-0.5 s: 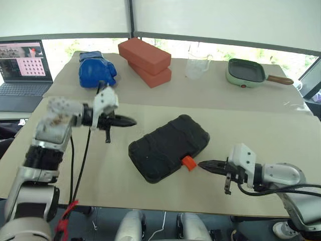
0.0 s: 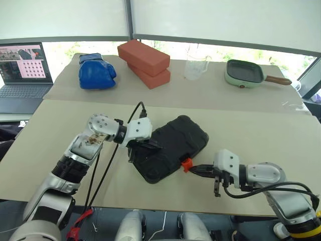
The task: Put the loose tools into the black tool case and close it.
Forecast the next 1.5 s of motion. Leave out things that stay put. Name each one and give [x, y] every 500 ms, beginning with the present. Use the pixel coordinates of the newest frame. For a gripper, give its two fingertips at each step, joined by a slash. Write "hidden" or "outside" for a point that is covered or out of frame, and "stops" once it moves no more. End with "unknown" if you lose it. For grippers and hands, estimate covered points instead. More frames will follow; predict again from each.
orange tool case latch: [187, 165] [186, 164] [182, 160] [181, 157]
left gripper: [162, 148]/[161, 147] [164, 147]/[162, 145] [167, 144]/[166, 143] [169, 145]/[168, 144]
right gripper: [189, 170]/[190, 169] [185, 169]/[186, 168] [181, 165]/[182, 164] [183, 158]/[184, 156]

